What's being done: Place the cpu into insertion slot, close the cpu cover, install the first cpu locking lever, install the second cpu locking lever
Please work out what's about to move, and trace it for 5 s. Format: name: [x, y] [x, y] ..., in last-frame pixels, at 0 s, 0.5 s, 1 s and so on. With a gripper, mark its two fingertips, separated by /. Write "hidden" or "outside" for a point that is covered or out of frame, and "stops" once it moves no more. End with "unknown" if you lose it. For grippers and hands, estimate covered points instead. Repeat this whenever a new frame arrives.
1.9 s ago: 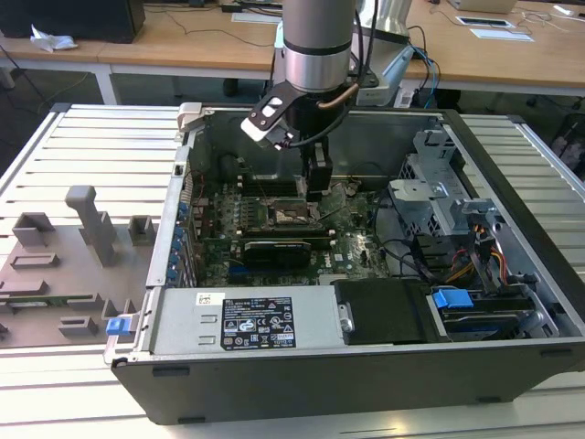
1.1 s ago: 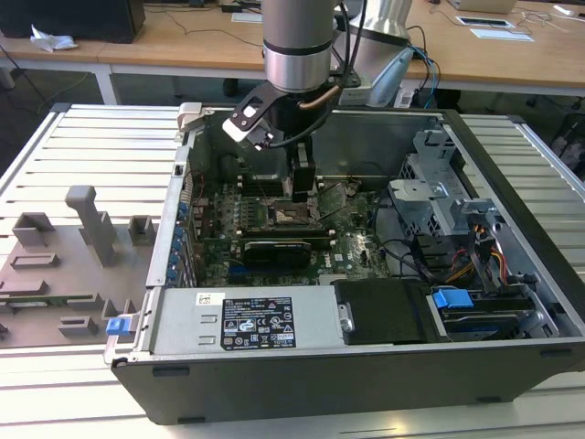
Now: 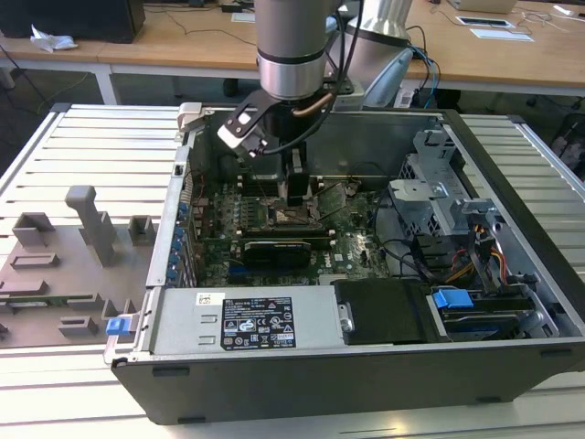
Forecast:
square silver CPU: [293, 197] [293, 198] [292, 200] [292, 203] [292, 206] [291, 208] stops
gripper: [295, 206]/[292, 186] [293, 208]/[290, 188] [293, 208]/[290, 189] [292, 210]/[289, 191] [291, 217]/[288, 198] [291, 221]/[288, 202] [290, 223]/[288, 205] [290, 224]/[288, 206] [290, 225]/[288, 206] [290, 226]/[288, 204] [291, 221]/[288, 199]

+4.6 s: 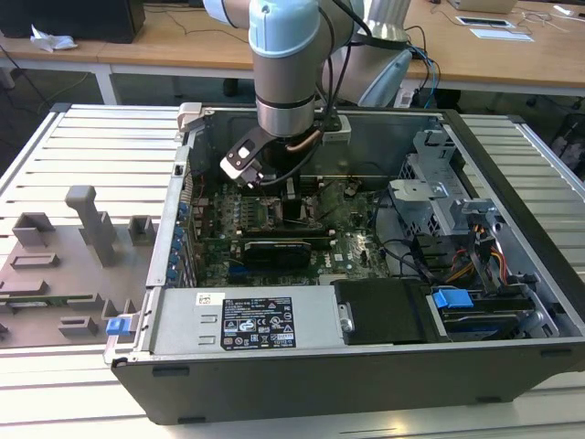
gripper: [291, 225]/[288, 204] [291, 220]/[288, 198] [291, 210]/[289, 195] [291, 197]/[290, 193] [292, 182]/[292, 182] [293, 174]/[292, 173] [293, 173]/[292, 173] [293, 173]/[293, 173] [304, 173]/[304, 173] [316, 173]/[316, 173] [326, 173]/[326, 173]

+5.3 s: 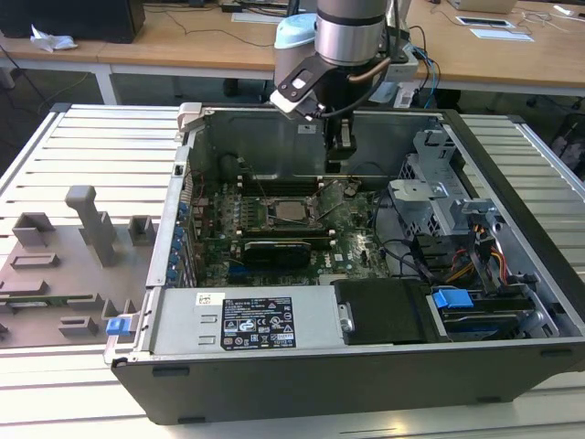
metal CPU socket cover: [330, 200] [330, 200] [330, 200] [330, 200] [330, 200] [330, 200] [328, 199] [324, 198] [319, 197] [317, 197] [314, 196]
gripper: [333, 173]/[333, 173] [342, 173]/[342, 173] [355, 173]/[355, 173] [357, 181]/[357, 181] [354, 188]/[353, 187] [350, 192]/[350, 191] [346, 193]/[346, 193] [342, 193]/[342, 192] [336, 193]/[336, 192] [331, 193]/[331, 192] [326, 193]/[326, 192]

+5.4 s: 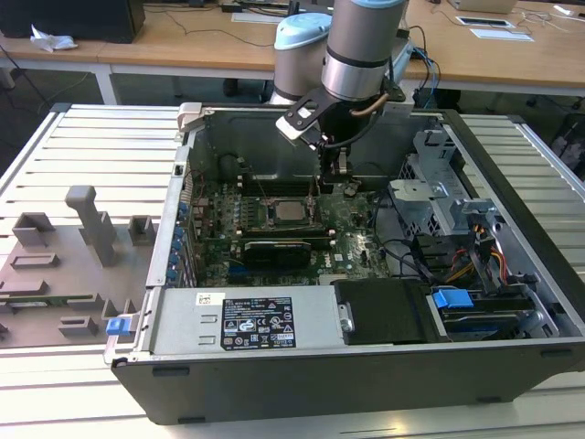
metal CPU socket cover: [313, 196] [311, 196] [303, 201] [290, 210] stops
gripper: [325, 193]/[325, 193] [322, 193]/[322, 193] [319, 193]/[319, 193] [308, 195]/[308, 194] [299, 200]/[299, 200] [288, 206]/[288, 205] [276, 210]/[276, 210] [274, 211]/[274, 211] [274, 212]/[274, 212] [282, 211]/[282, 210] [298, 211]/[298, 210]

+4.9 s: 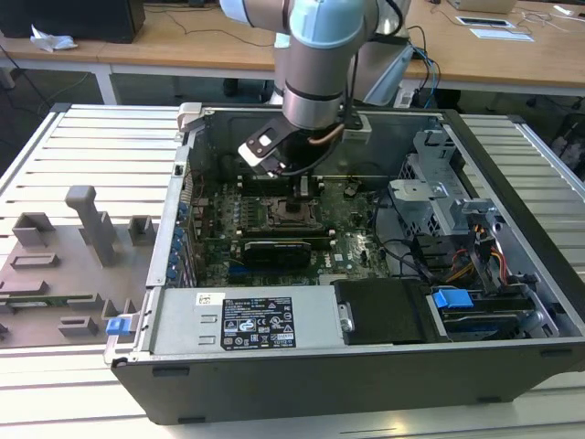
gripper: [295, 211]/[295, 210] [308, 210]/[308, 210] [313, 208]/[313, 208] [313, 205]/[313, 204] [313, 204]/[313, 203] [314, 199]/[314, 198] [315, 192]/[315, 192] [316, 188]/[316, 187] [317, 181]/[317, 181] [318, 176]/[318, 176] [318, 176]/[318, 176]

